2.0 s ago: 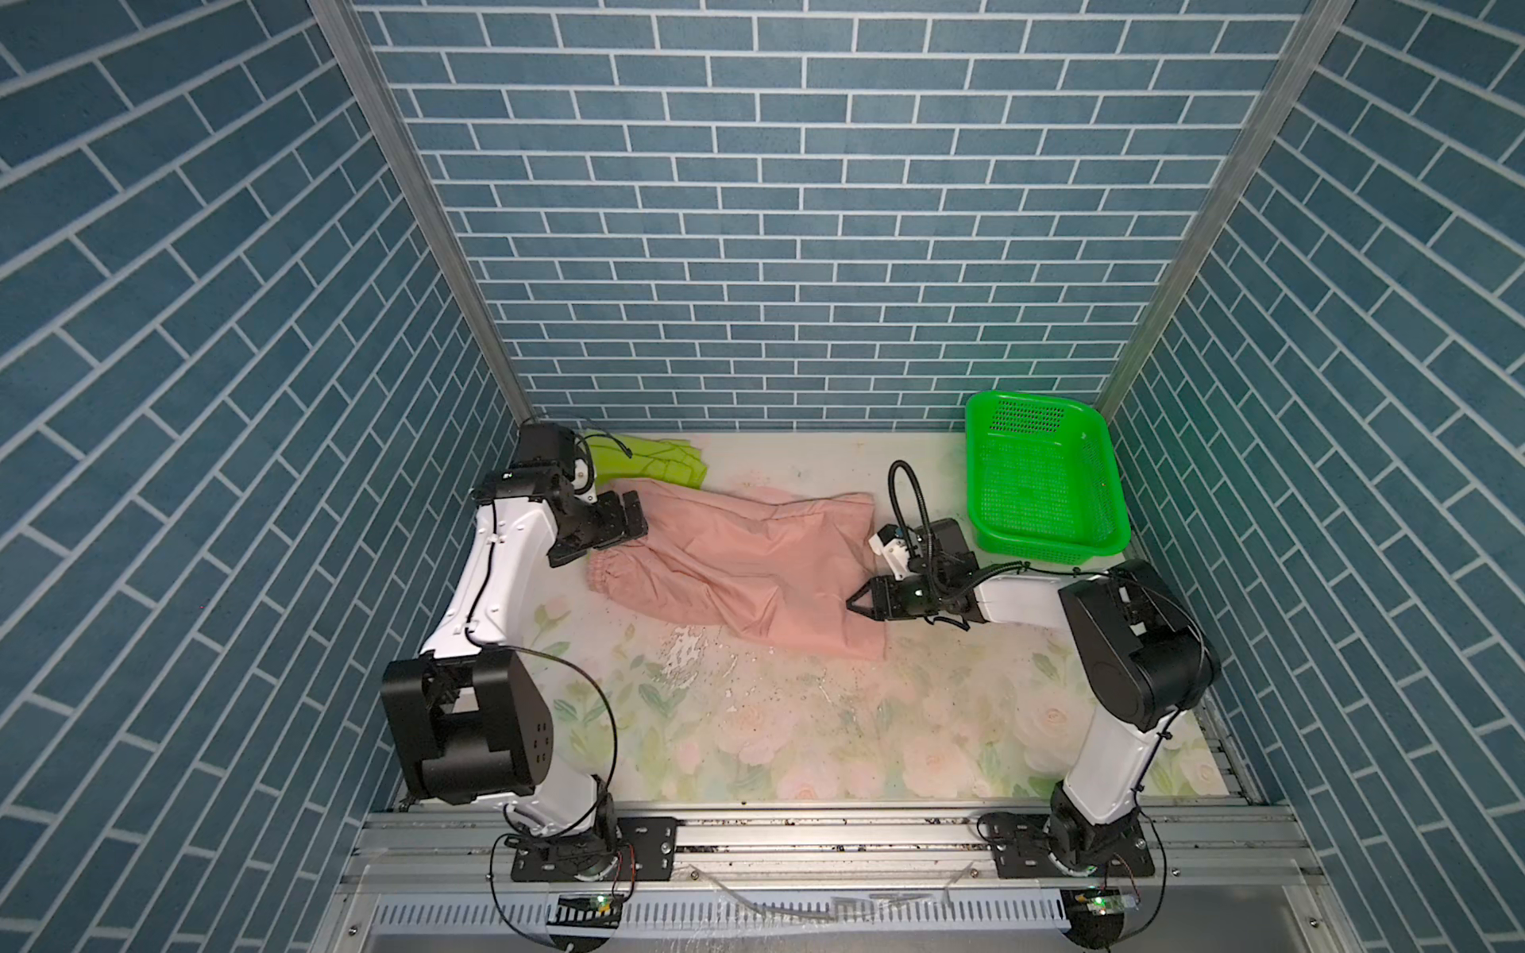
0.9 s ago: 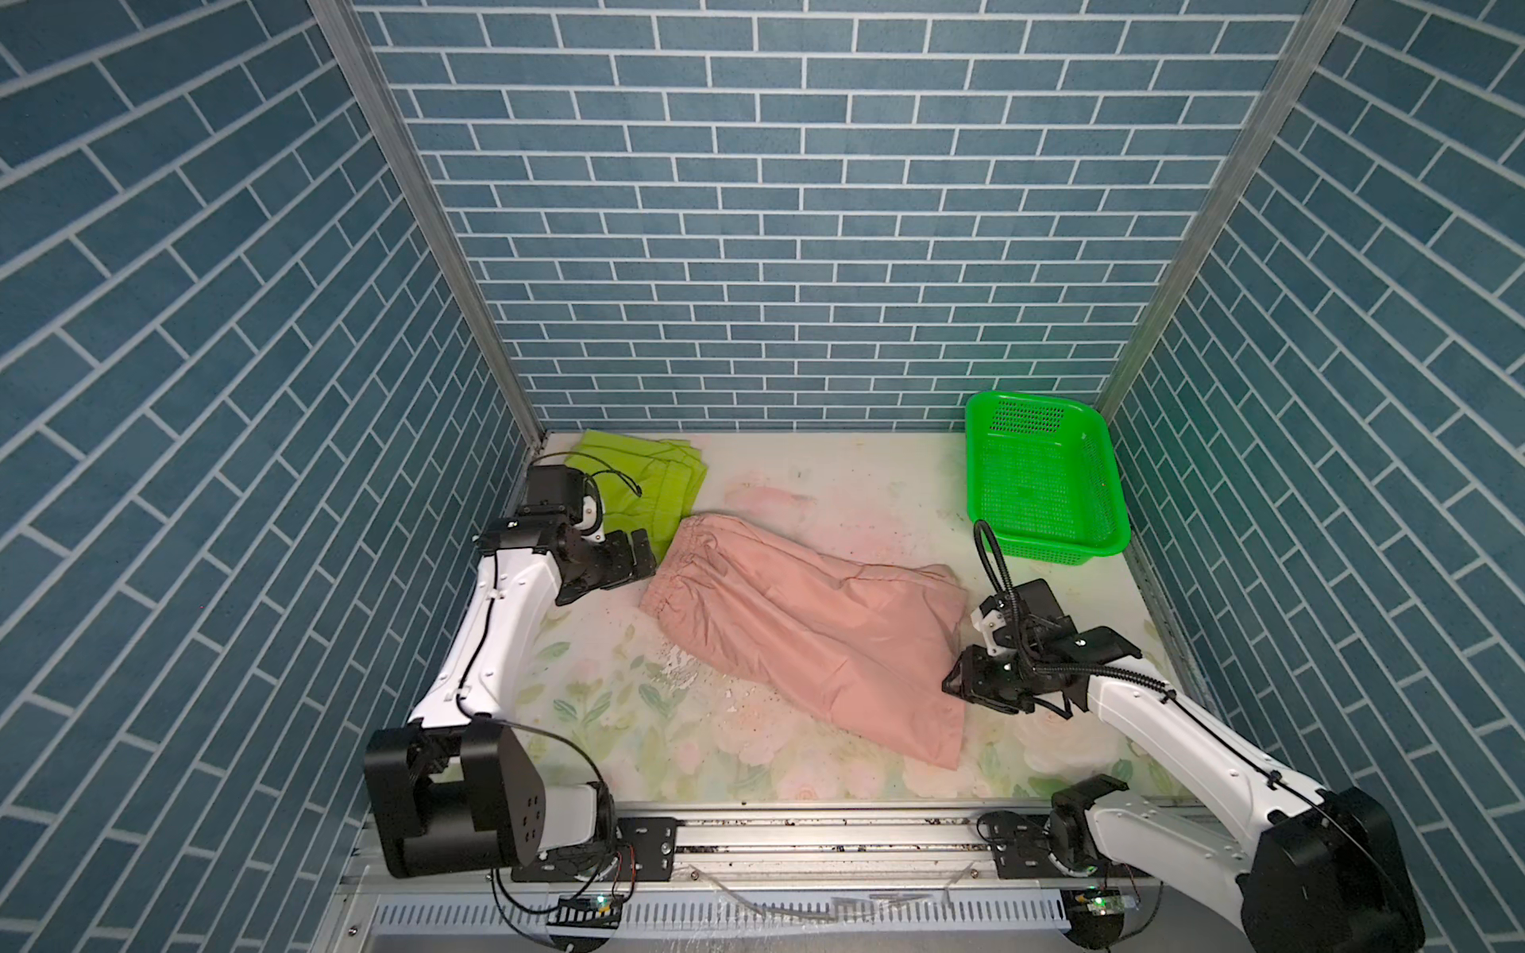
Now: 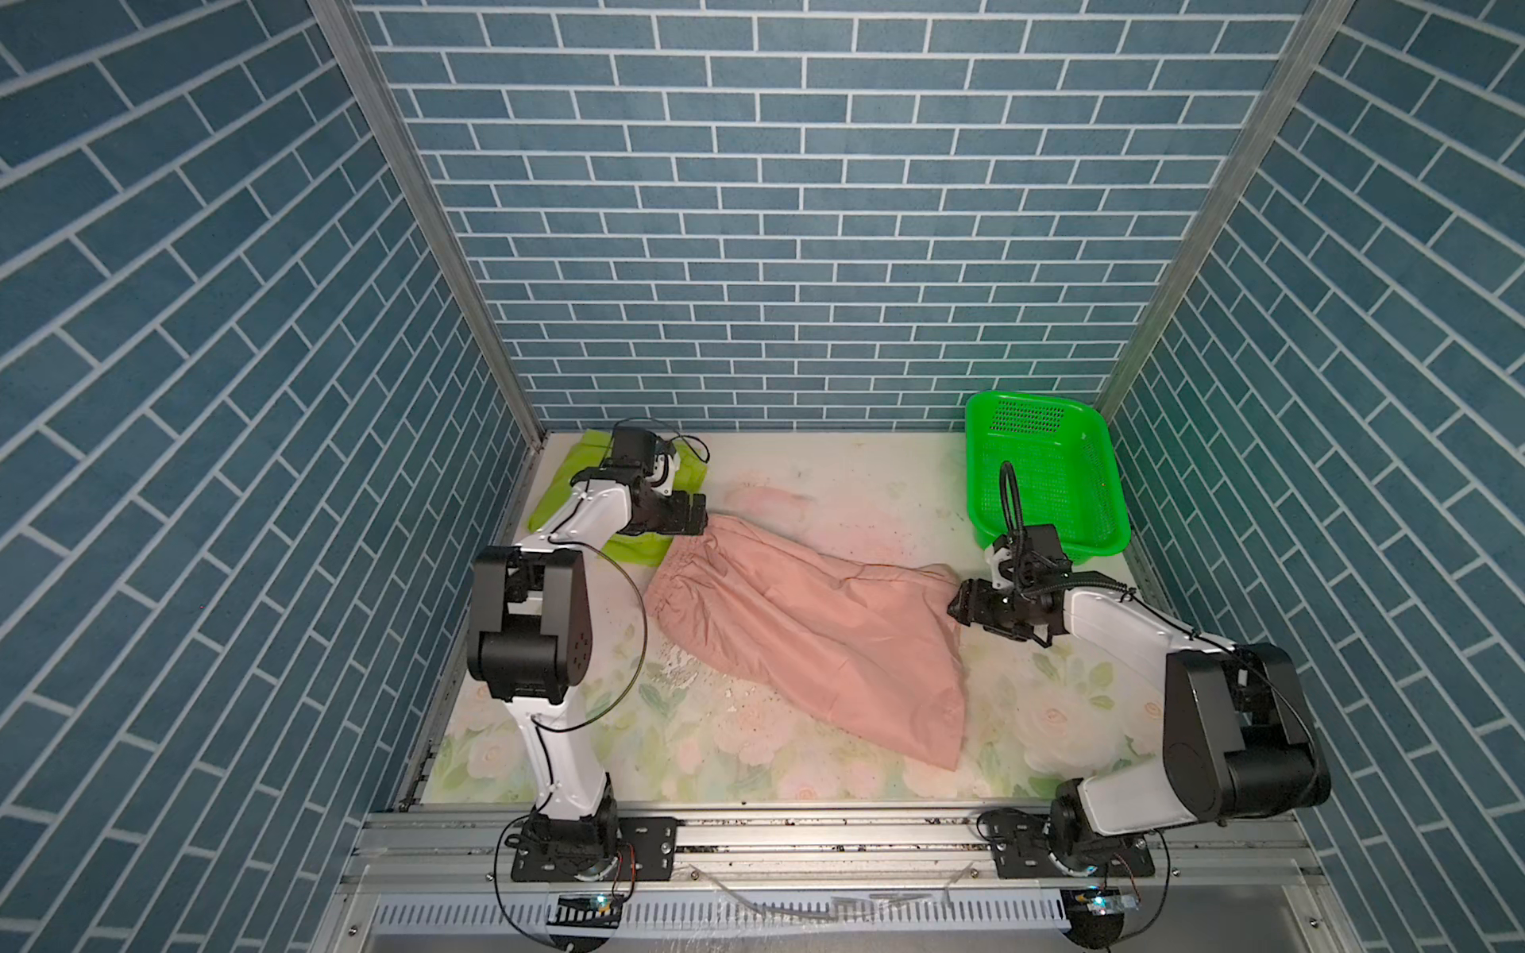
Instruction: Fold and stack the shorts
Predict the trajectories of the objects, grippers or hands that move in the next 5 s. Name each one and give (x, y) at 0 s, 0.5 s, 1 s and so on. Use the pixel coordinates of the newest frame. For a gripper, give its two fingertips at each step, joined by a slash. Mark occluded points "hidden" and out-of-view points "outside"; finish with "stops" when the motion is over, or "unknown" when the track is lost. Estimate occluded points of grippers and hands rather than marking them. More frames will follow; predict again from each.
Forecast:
pink shorts: (817, 631) (817, 631) (821, 628) (824, 627) (824, 627) (823, 621) (823, 605) (821, 600) (813, 610) stops
robot's left gripper: (657, 518)/(707, 518) (686, 522)/(712, 522) (692, 528)/(692, 528) (667, 516)/(715, 516) (687, 529)/(719, 527) (692, 528)/(693, 528) (655, 527)/(656, 527) (652, 534)/(653, 534) (626, 548)/(674, 540) (622, 513)/(680, 506) (678, 562)/(731, 560)
robot's right gripper: (950, 610)/(983, 621) (948, 603)/(955, 606) (954, 580)/(955, 580) (957, 573)/(958, 573) (955, 573)/(955, 573) (957, 566)/(957, 566) (966, 513)/(966, 513) (953, 524)/(954, 524) (933, 541)/(953, 542) (920, 570)/(952, 567) (923, 688)/(956, 690)

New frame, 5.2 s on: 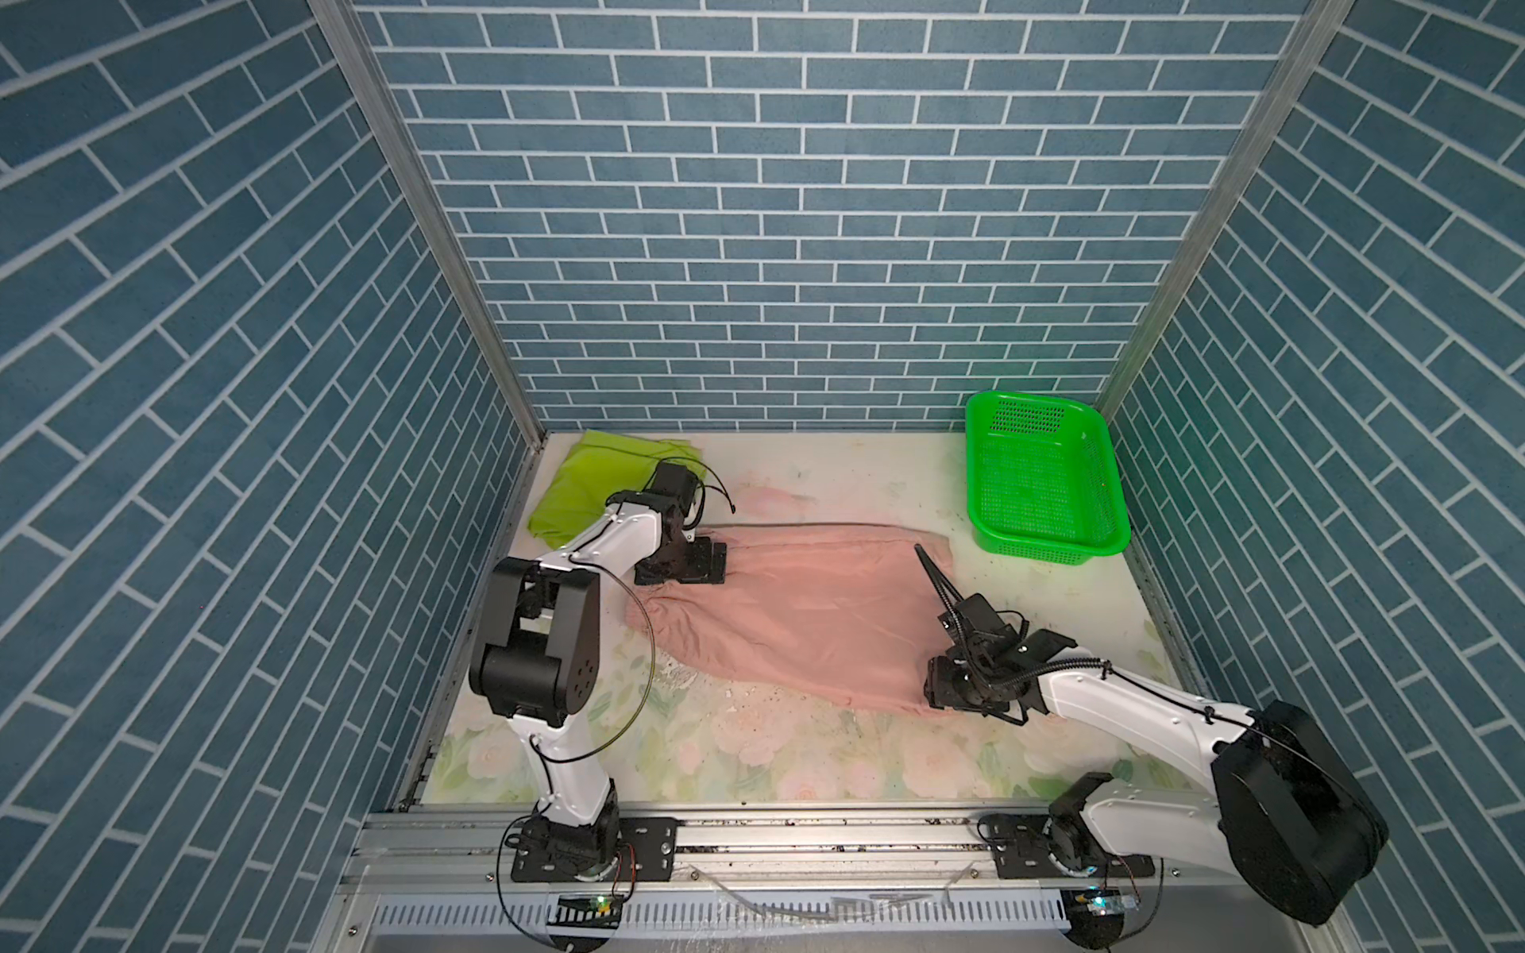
robot's left gripper: (668, 575)/(721, 573) (673, 606)/(727, 601) (649, 548)/(710, 543) (646, 569)/(705, 564) (650, 569)/(708, 563) (650, 571)/(709, 566) (624, 562)/(683, 551) (560, 543)/(618, 520) (521, 554)/(576, 523) stops
robot's right gripper: (927, 691)/(961, 696) (970, 668)/(1005, 681) (978, 606)/(1013, 615) (928, 680)/(962, 683) (947, 692)/(986, 698) (983, 680)/(983, 680) (997, 642)/(1027, 651) (820, 642)/(849, 621) (687, 703)/(708, 647) (679, 683)/(693, 628) (701, 648)/(702, 643)

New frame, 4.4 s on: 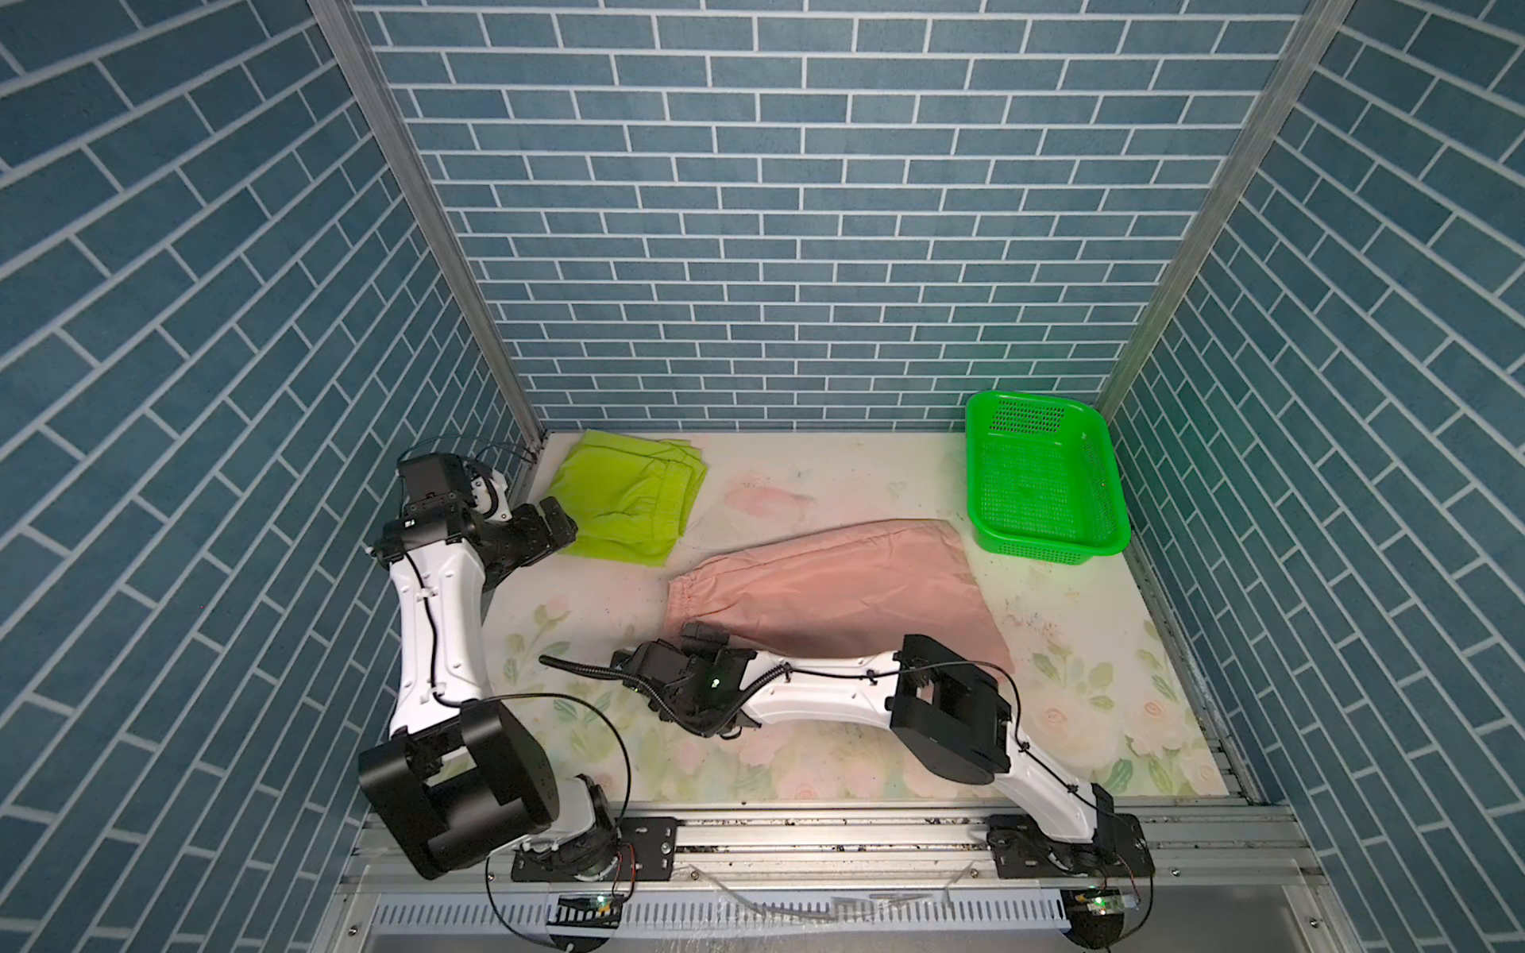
pink shorts: (836, 617) (839, 615) (845, 611) (836, 612) (834, 612) (832, 612) (828, 612) (807, 607) (782, 600) (777, 600) (767, 605)
robot's left gripper: (522, 558)/(576, 527) (523, 558)/(576, 527) (550, 583)/(597, 546) (634, 613)/(664, 573) (664, 620)/(694, 583) (674, 630)/(706, 595) (694, 614)/(696, 612) (675, 571)/(678, 569) (666, 556)/(670, 554) (661, 545)/(665, 544) (654, 534)/(658, 533)
robot's right gripper: (679, 688)/(694, 632) (697, 656)/(702, 635) (715, 647)/(717, 644) (700, 642)/(701, 639) (697, 647)/(699, 644) (696, 645)/(697, 642) (693, 659)/(712, 628) (819, 670)/(820, 669) (790, 683)/(791, 683) (757, 685)/(758, 685) (751, 650)/(761, 639)

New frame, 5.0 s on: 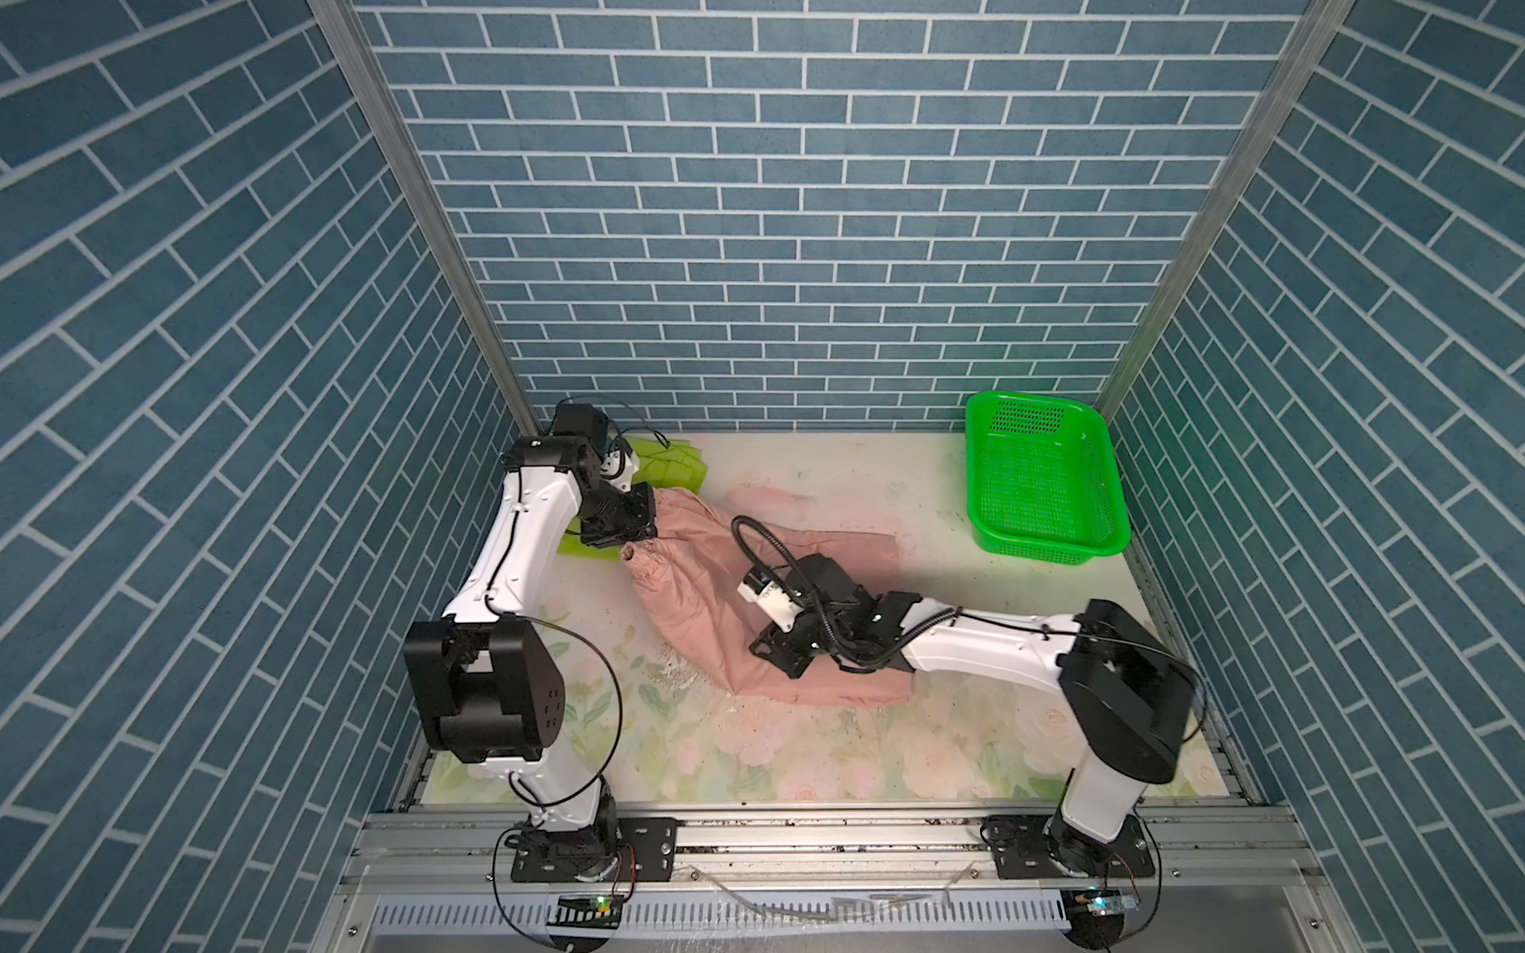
pink shorts: (767, 605) (774, 608) (773, 609) (766, 608) (765, 608) (777, 608) (791, 610) stops
robot's left gripper: (654, 534)/(658, 533) (689, 543)/(693, 542) (675, 541)/(679, 540) (667, 538)/(671, 538) (658, 548)/(663, 547) (694, 548)/(699, 547) (754, 551)/(758, 550) (802, 570)/(806, 569) (812, 584)/(865, 578) (740, 521)/(798, 516) (664, 577)/(721, 564)
robot's right gripper: (751, 650)/(761, 639) (802, 620)/(806, 617) (759, 568)/(759, 568) (735, 550)/(735, 550) (763, 582)/(786, 573) (885, 664)/(886, 664) (888, 679)/(888, 679) (884, 678)/(885, 678) (882, 677)/(900, 673) (885, 630)/(909, 623) (839, 624)/(840, 624)

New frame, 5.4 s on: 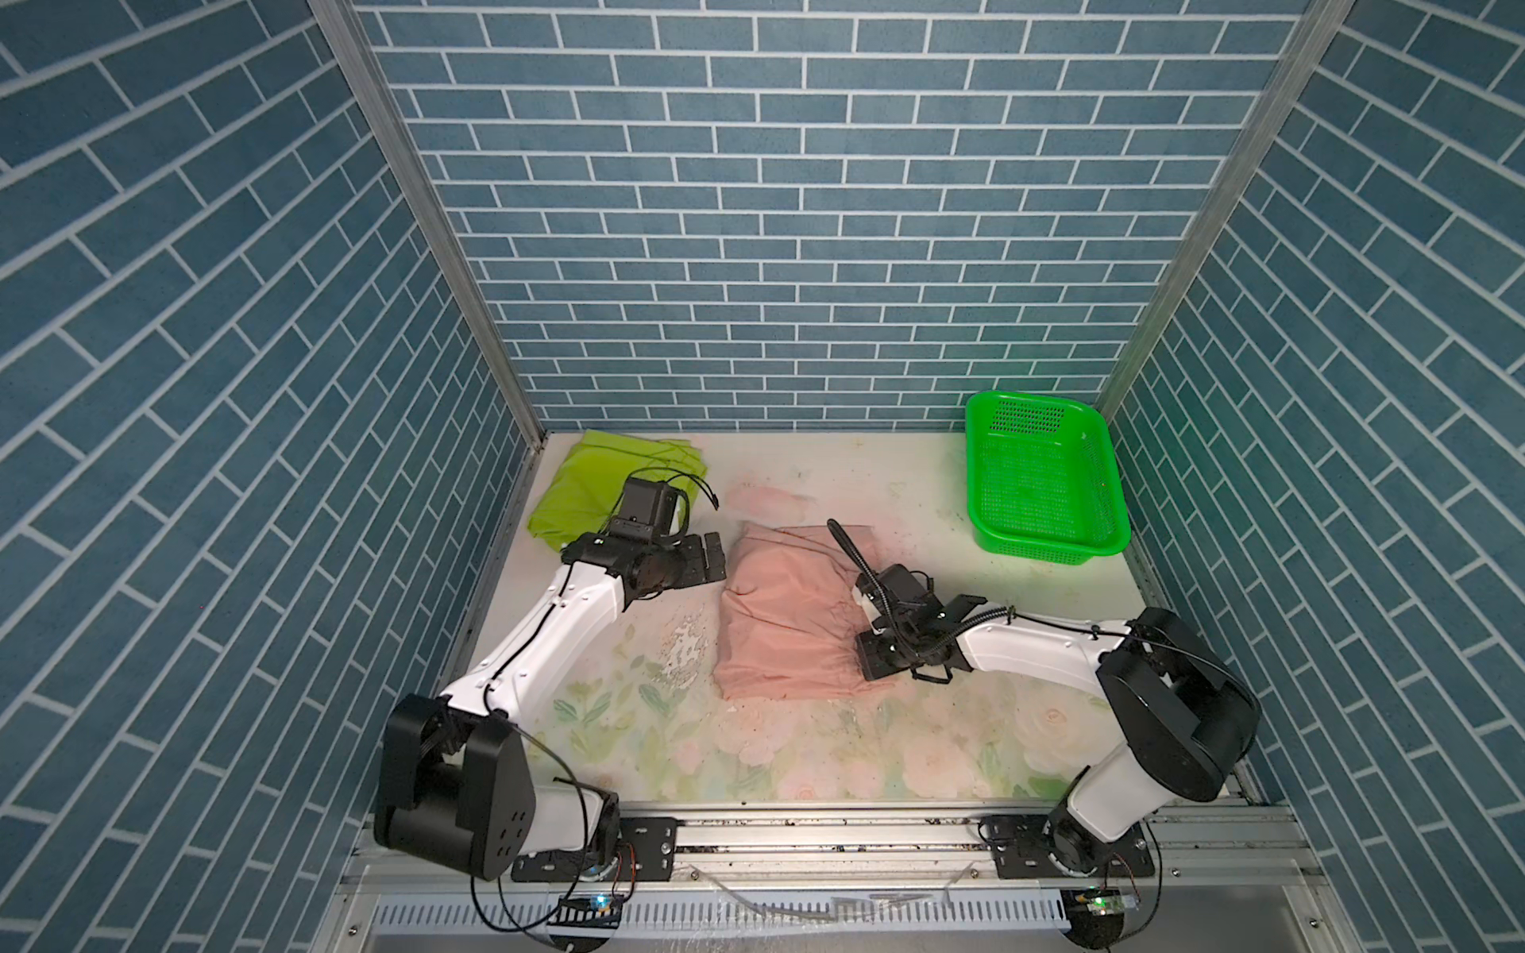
pink shorts: (803, 612) (812, 618) (818, 623) (865, 629) stops
lime green folded shorts: (619, 496) (619, 496) (619, 496) (623, 501) (630, 518) (656, 566) (662, 578) stops
robot's left gripper: (669, 571)/(725, 558) (645, 519)/(702, 506) (609, 483)/(662, 470) (619, 492)/(667, 480) (635, 527)/(680, 510) (674, 578)/(717, 556) (671, 573)/(722, 554) (751, 613)/(801, 609) (784, 622)/(831, 625) (801, 620)/(841, 624) (830, 622)/(831, 622)
robot's right gripper: (866, 661)/(866, 661) (855, 617)/(870, 613) (834, 638)/(845, 635) (883, 645)/(895, 644) (895, 627)/(907, 626) (890, 630)/(902, 629) (900, 610)/(927, 610) (928, 639)/(965, 643) (922, 650)/(959, 654) (912, 634)/(943, 638) (909, 636)/(912, 637)

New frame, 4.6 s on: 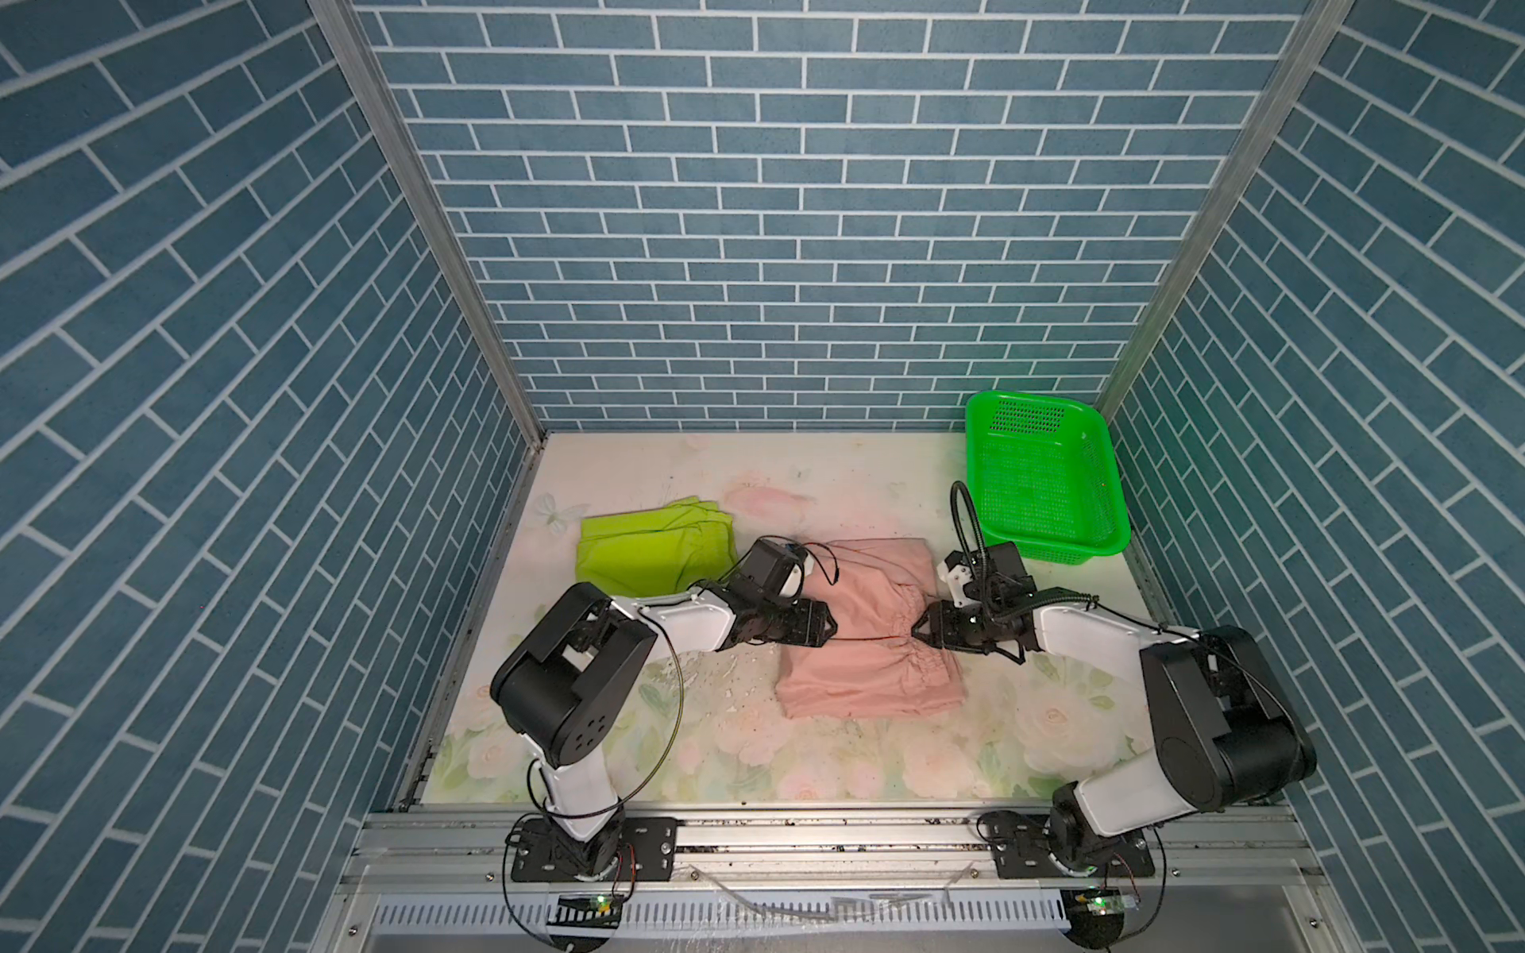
pink shorts: (867, 629) (858, 627) (813, 572) (696, 550) (665, 579) (660, 577) (660, 577) (660, 577) (660, 577) (658, 570) (648, 553)
robot's left gripper: (807, 624)/(838, 627) (829, 614)/(830, 614) (777, 553)/(779, 553) (641, 539)/(643, 538) (613, 572)/(622, 569) (548, 560)/(606, 541) (644, 586)/(704, 576) (666, 624)/(724, 613) (678, 659)/(738, 644) (671, 666)/(728, 656) (642, 623)/(696, 611)
robot's right gripper: (912, 634)/(933, 637) (908, 629)/(910, 630) (836, 533)/(839, 533) (739, 513)/(741, 513) (713, 548)/(716, 548) (720, 548)/(742, 546) (799, 551)/(822, 547) (836, 572)/(861, 569) (835, 573)/(859, 570) (839, 587)/(863, 585) (842, 584)/(866, 582)

